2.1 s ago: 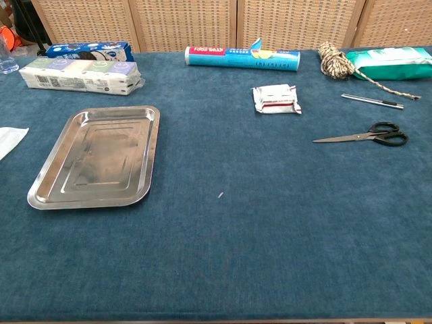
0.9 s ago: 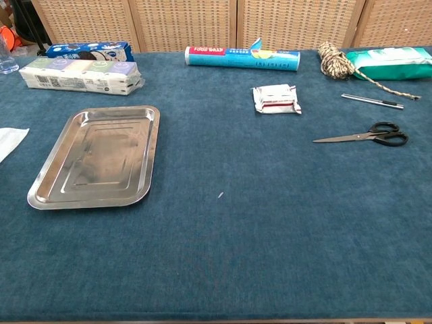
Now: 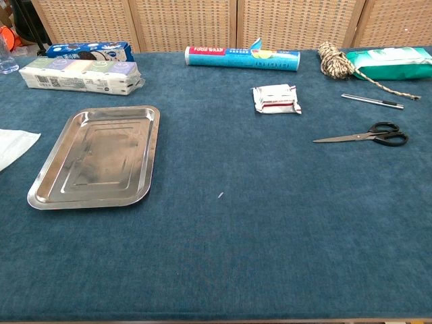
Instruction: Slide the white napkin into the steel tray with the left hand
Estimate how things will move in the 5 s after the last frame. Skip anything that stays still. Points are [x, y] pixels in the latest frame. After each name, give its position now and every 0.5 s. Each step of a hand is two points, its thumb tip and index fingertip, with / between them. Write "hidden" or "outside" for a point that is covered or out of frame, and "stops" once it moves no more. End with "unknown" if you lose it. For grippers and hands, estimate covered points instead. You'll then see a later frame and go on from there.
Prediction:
white napkin: [13, 145] [16, 140] [20, 123] [32, 92] [51, 95] [73, 102] [95, 124] [99, 134] [97, 141] [99, 147] [97, 153]
left robot hand: outside outside outside outside [16, 131]/[15, 126] [55, 135]/[53, 131] [79, 153]/[77, 149] [84, 170]/[82, 166] [85, 180]/[83, 176] [94, 185]/[92, 182] [100, 190]/[97, 176]

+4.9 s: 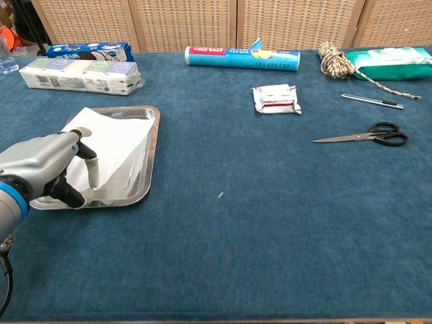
left robot hand: [99, 192]/[94, 187] [105, 184]/[109, 131] [106, 162]/[105, 95] [47, 135]/[50, 70] [32, 142]/[48, 107] [53, 151]/[73, 127] [81, 162]/[99, 141] [92, 183]/[108, 164] [96, 188]/[112, 168] [98, 189]/[113, 170] [101, 191]/[116, 171]

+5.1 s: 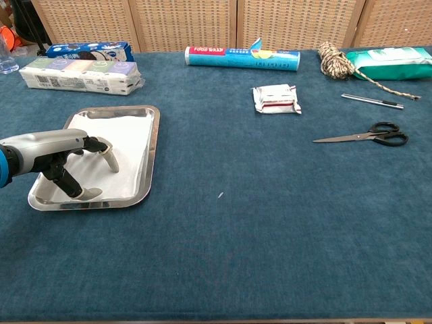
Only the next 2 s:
left robot hand: [102, 191]/[117, 171] [105, 190]/[119, 171] [105, 181]/[120, 159] [87, 124]/[102, 99] [43, 92]/[58, 61]

